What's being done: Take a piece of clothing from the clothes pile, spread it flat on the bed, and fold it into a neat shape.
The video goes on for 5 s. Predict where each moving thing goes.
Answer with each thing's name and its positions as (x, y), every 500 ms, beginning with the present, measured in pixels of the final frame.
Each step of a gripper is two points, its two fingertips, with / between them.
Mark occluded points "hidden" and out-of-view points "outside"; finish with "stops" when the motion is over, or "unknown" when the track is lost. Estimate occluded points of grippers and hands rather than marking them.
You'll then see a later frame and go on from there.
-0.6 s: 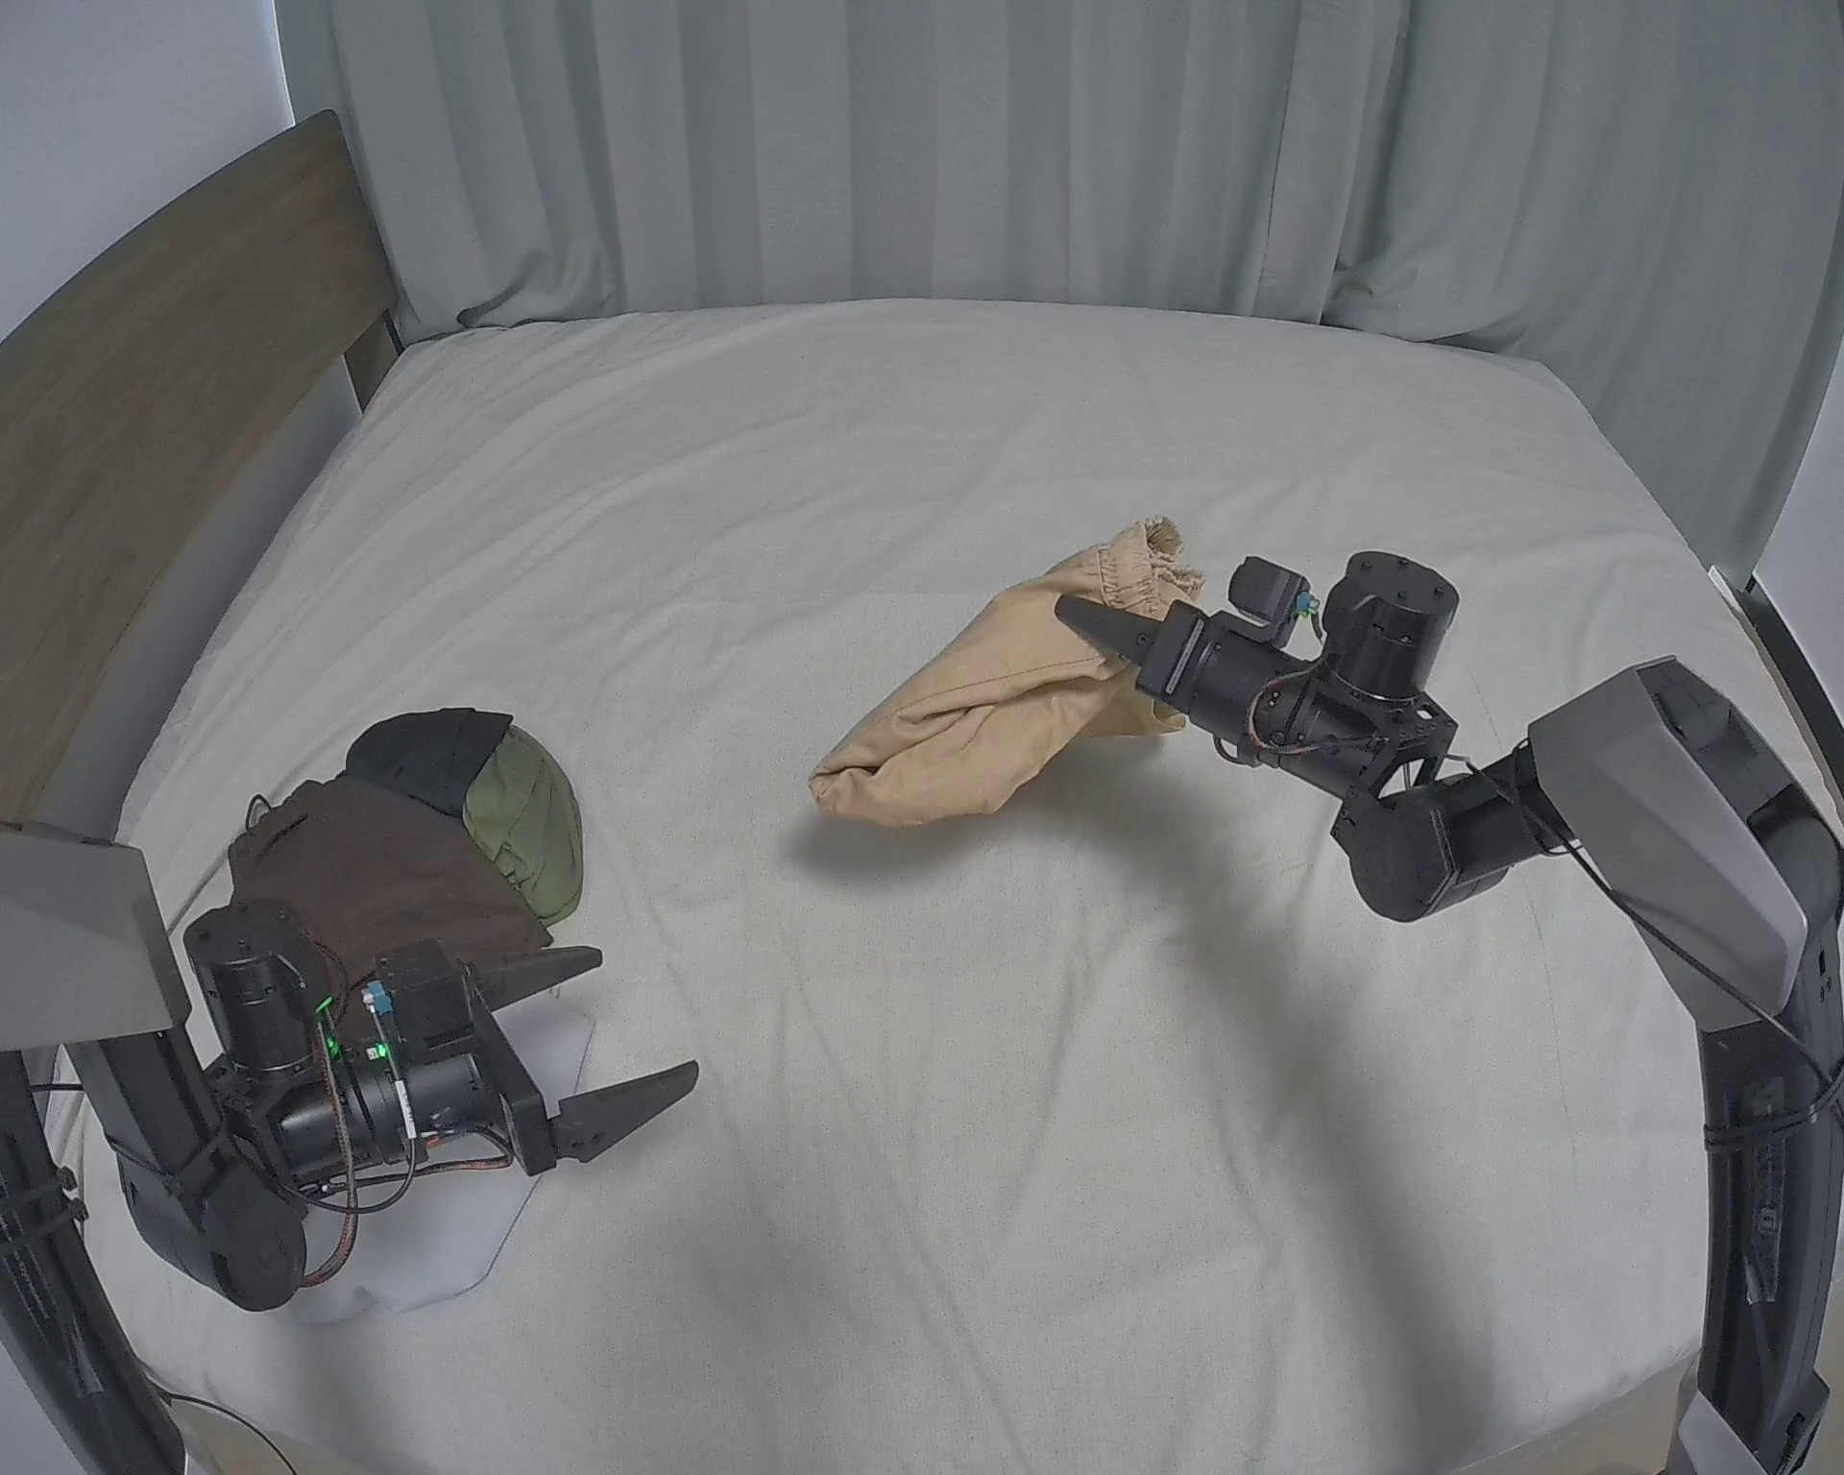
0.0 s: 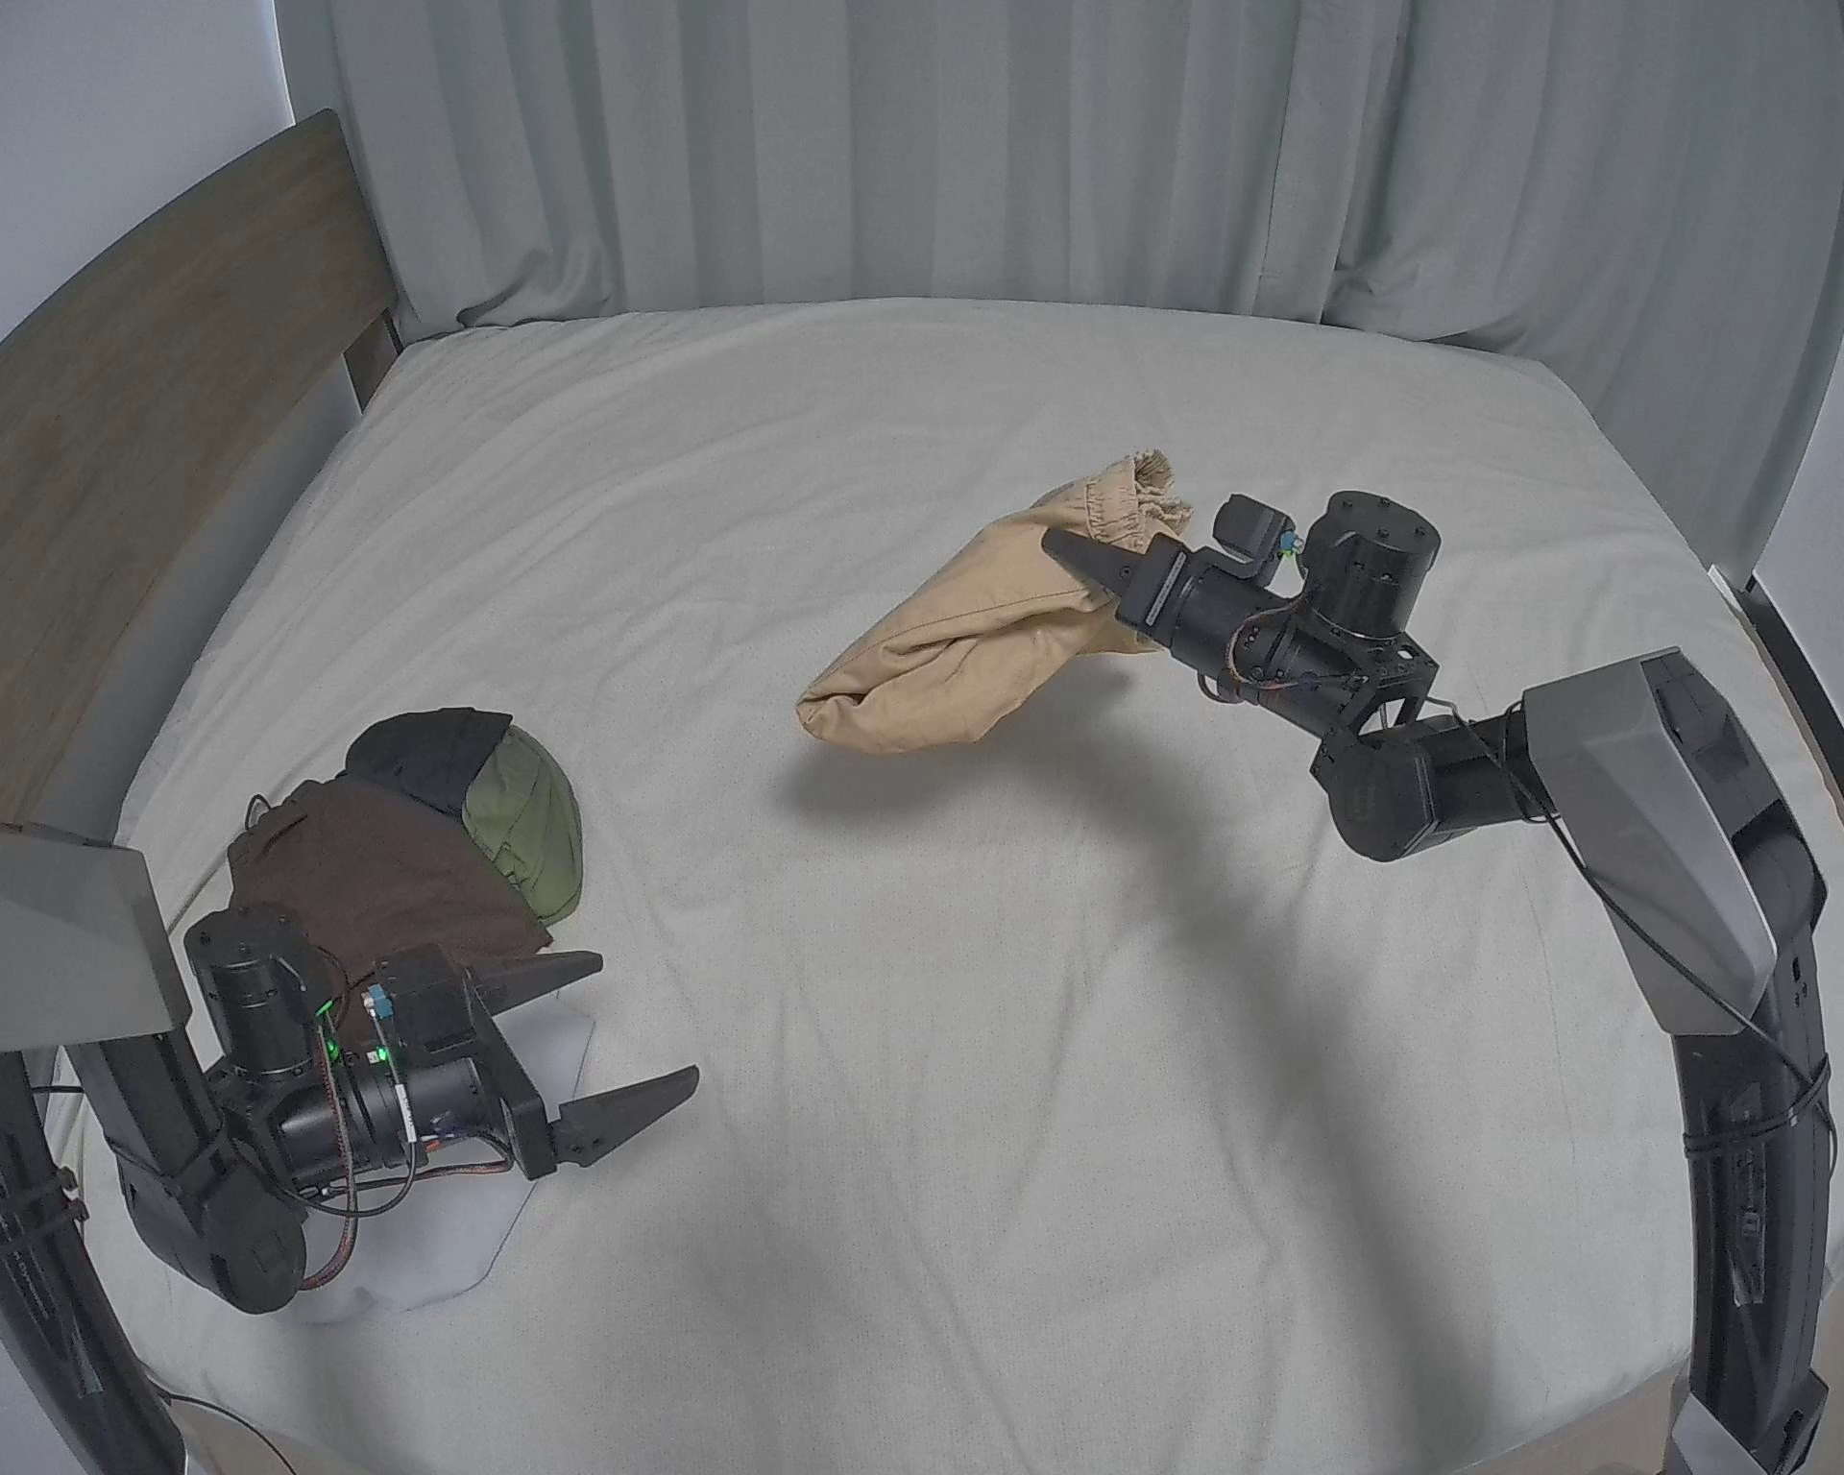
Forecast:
tan shorts: (997, 614) (1002, 690) (1007, 767) (1013, 800) stops
robot's left gripper: (602, 966)/(693, 1077) (604, 973)/(695, 1084) (605, 973)/(695, 1085) (607, 975)/(697, 1087) (606, 971)/(696, 1084) (603, 962)/(694, 1076) (602, 961)/(693, 1076) (607, 951)/(699, 1070) (658, 915)/(756, 1093) (475, 882)/(586, 1130) (242, 976)/(352, 1197)
robot's right gripper: (1052, 533)/(1062, 539) (1048, 678)/(1058, 682) (1078, 792)/(1089, 795) (1101, 829)/(1112, 831) (1130, 836)/(1202, 850) (1159, 738)/(1232, 755) (1080, 761)/(1158, 773) (1087, 769)/(1165, 780) (1235, 662)/(1323, 655) (1618, 629)/(1676, 602) (1793, 1003)/(1832, 904)

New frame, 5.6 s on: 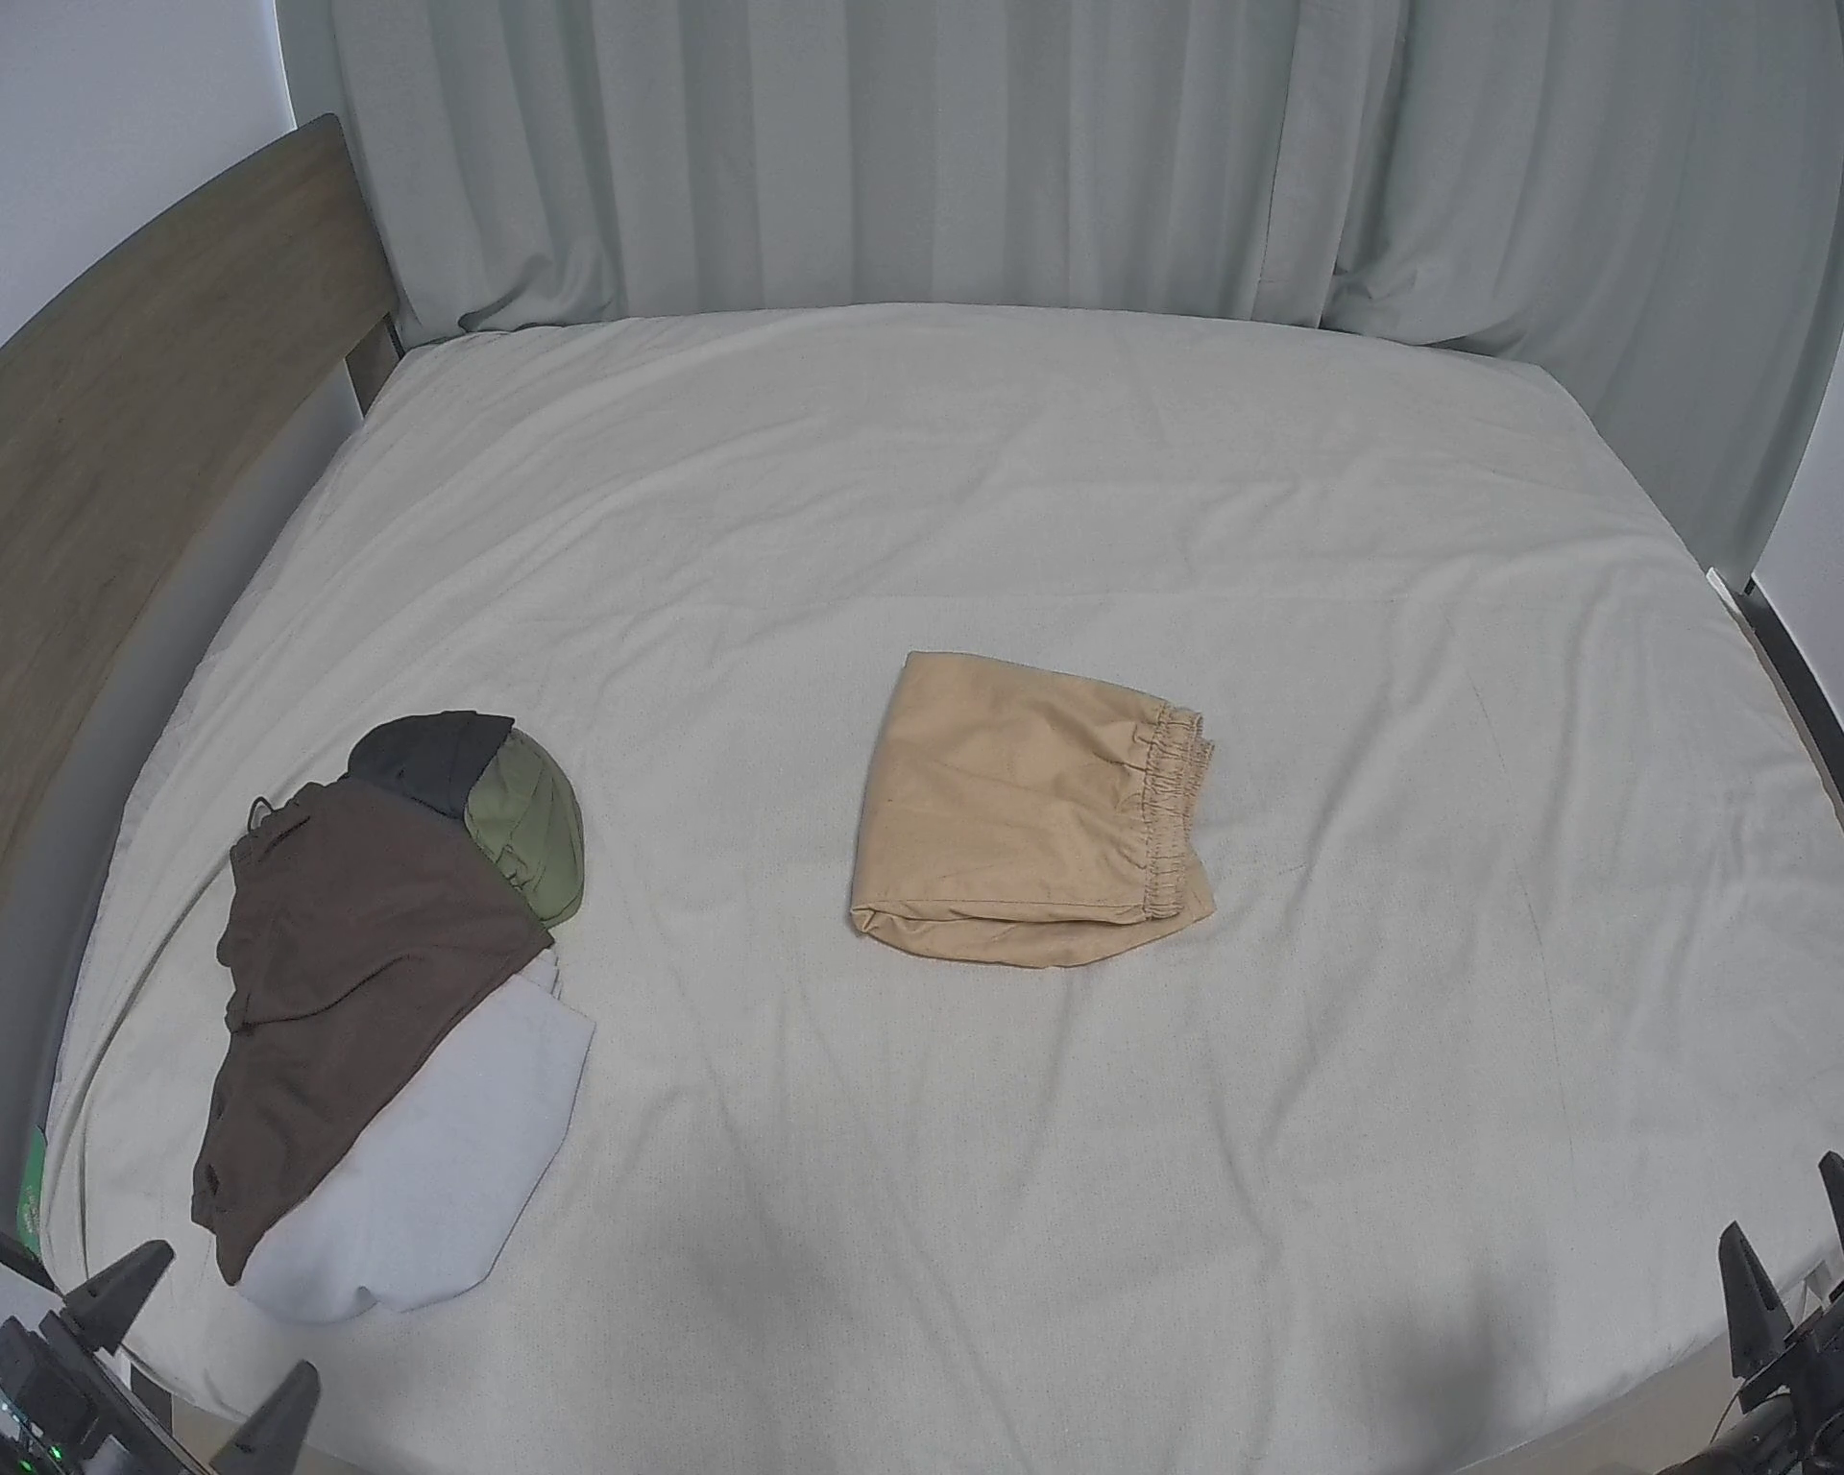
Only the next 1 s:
robot's left gripper: (176, 1250)/(311, 1369) (97, 1239)/(231, 1317) (86, 1237)/(219, 1313)

